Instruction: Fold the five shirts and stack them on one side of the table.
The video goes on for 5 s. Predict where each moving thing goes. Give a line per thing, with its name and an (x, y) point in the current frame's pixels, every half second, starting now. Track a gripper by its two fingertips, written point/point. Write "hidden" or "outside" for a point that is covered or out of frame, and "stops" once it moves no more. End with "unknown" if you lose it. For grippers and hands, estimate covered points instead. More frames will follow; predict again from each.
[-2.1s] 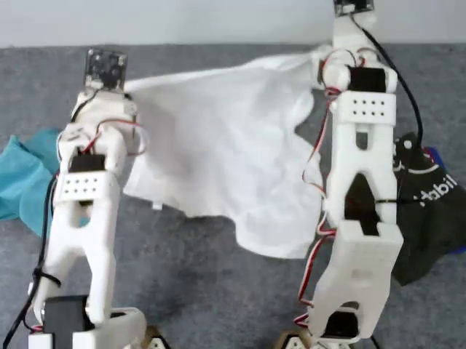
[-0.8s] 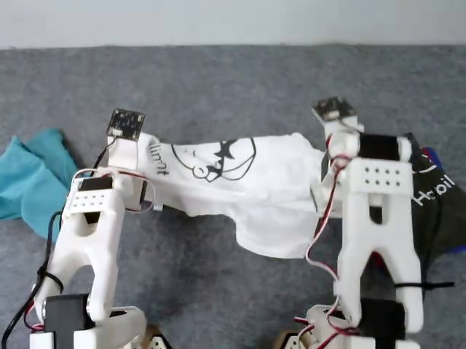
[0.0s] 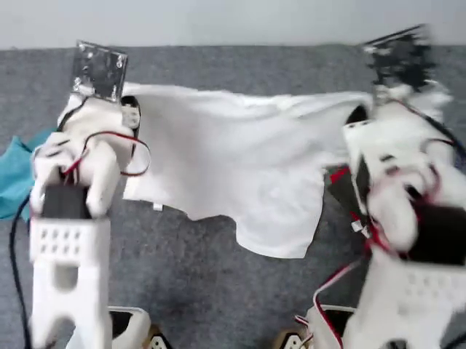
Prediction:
white printed T-shirt: (237, 156) (237, 188) (230, 194) (224, 201) (217, 207) (213, 201) (210, 185) (208, 198) (206, 213) (204, 228) (205, 236)
left gripper: (129, 96)/(122, 96) (4, 137)/(0, 138) (34, 138)/(29, 139) (64, 139)/(59, 141) (94, 140)/(88, 142) (87, 130)/(81, 132) (106, 101)/(100, 102) (108, 122)/(102, 122) (104, 153)/(98, 153) (98, 192)/(92, 193) (100, 224)/(94, 225)
right gripper: (361, 106)/(368, 105) (460, 188)/(465, 188) (414, 152)/(420, 152) (368, 117)/(374, 117) (323, 82)/(328, 81) (313, 82)/(319, 81) (306, 55)/(312, 54) (297, 90)/(303, 88) (294, 134)/(300, 132) (301, 192)/(307, 190) (307, 250)/(312, 248)

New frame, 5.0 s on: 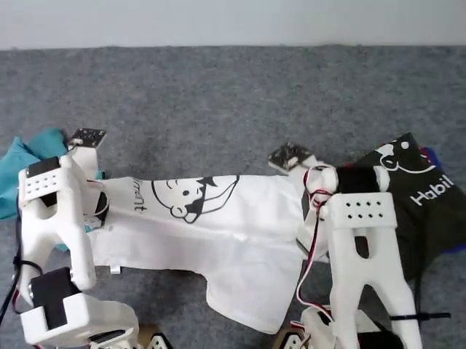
white printed T-shirt: (205, 236) (205, 237) (204, 237) (203, 237) (203, 237) (202, 237) (204, 237) (204, 237) (204, 237) (204, 237) (214, 233)
left gripper: (100, 224)/(94, 225) (102, 240)/(96, 241) (103, 240)/(97, 241) (111, 246)/(92, 247) (120, 252)/(87, 253) (119, 245)/(77, 248) (117, 239)/(74, 244) (116, 238)/(74, 244) (121, 248)/(81, 252) stops
right gripper: (307, 250)/(312, 248) (296, 268)/(301, 265) (280, 281)/(300, 272) (282, 264)/(306, 254) (283, 248)/(312, 237) (285, 231)/(317, 220) (299, 207)/(333, 201) (310, 194)/(343, 189) (292, 197)/(322, 193) (283, 205)/(300, 201) (304, 194)/(312, 192)

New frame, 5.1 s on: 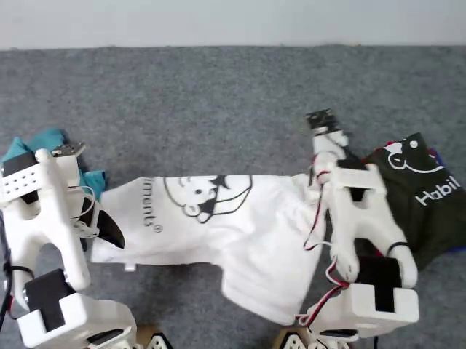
white printed T-shirt: (217, 232) (221, 231) (225, 229) (229, 228) (229, 228) (229, 228) (229, 228) (229, 228) (229, 228) (228, 227) (222, 216)
left gripper: (123, 249)/(83, 253) (138, 236)/(98, 239) (153, 224)/(113, 225) (162, 205)/(122, 206) (152, 203)/(116, 206) (172, 205)/(135, 206) (141, 201)/(105, 208) (159, 195)/(122, 199) (155, 196)/(130, 198) (149, 196)/(141, 196) (132, 178)/(126, 179)
right gripper: (309, 190)/(316, 189) (313, 186)/(319, 184) (316, 181)/(323, 179) (315, 176)/(322, 175) (308, 174)/(315, 172) (307, 173)/(314, 172) (307, 173)/(314, 172) (307, 173)/(314, 172) (306, 177)/(312, 176) (305, 183)/(312, 182) (303, 168)/(310, 166)

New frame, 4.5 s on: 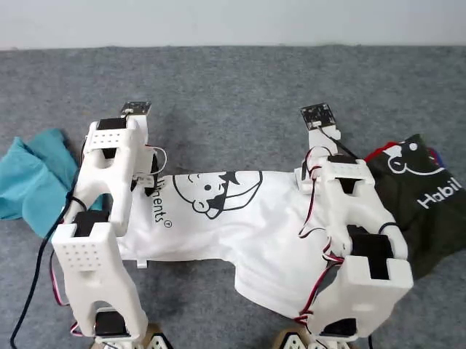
white printed T-shirt: (228, 227) (222, 216) (218, 205) (218, 198) (218, 196) stops
left gripper: (149, 196)/(141, 196) (132, 178)/(126, 179) (126, 163)/(120, 164) (127, 166)/(121, 166) (124, 161)/(118, 162) (125, 162)/(119, 163) (124, 160)/(117, 161) (136, 157)/(110, 161) (140, 160)/(103, 166) (141, 164)/(97, 172) (152, 175)/(107, 180)
right gripper: (305, 183)/(312, 182) (303, 168)/(310, 166) (301, 157)/(307, 155) (303, 148)/(309, 147) (306, 141)/(313, 141) (295, 149)/(302, 149) (291, 154)/(298, 153) (294, 152)/(305, 151) (295, 159)/(314, 157) (294, 169)/(322, 166) (294, 192)/(323, 184)

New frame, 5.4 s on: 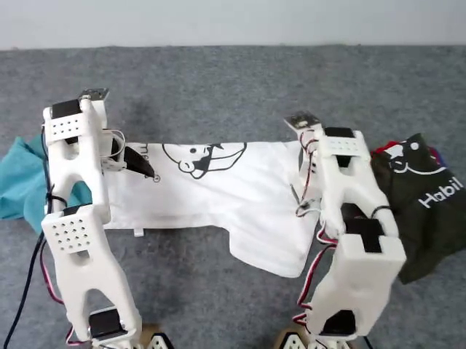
white printed T-shirt: (220, 194) (220, 194) (220, 194) (220, 194) (219, 193) (217, 190) (215, 187) (214, 186) stops
left gripper: (154, 177)/(109, 182) (153, 176)/(107, 181) (144, 174)/(89, 180) (146, 194)/(92, 199) (149, 210)/(97, 214) (151, 216)/(100, 220) stops
right gripper: (299, 204)/(328, 195) (290, 230)/(323, 221) (290, 278)/(323, 262) (287, 269)/(319, 254) (284, 255)/(310, 242) (282, 230)/(296, 223) (280, 206)/(288, 202) (283, 193)/(293, 190) (286, 180)/(297, 178) (282, 201)/(306, 194) (266, 207)/(291, 197)

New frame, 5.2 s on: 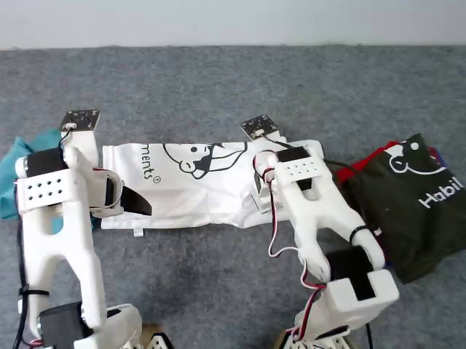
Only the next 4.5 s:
teal shirt: (45, 186) (45, 186) (45, 186) (45, 186) (45, 186) (45, 186) (45, 186) (45, 187) (30, 191) (26, 192)
left gripper: (151, 216)/(100, 220) (151, 216)/(100, 220) (151, 216)/(100, 220) (152, 218)/(101, 221) (153, 220)/(102, 223) (148, 210)/(99, 216) (140, 193)/(94, 202) (130, 195)/(88, 207) (84, 184)/(45, 203) (112, 179)/(70, 192)
right gripper: (260, 209)/(285, 198) (250, 186)/(275, 178) (255, 189)/(277, 182) (246, 197)/(268, 188) (238, 205)/(258, 194) (254, 208)/(276, 198) (286, 206)/(312, 199) (292, 207)/(319, 200) stops

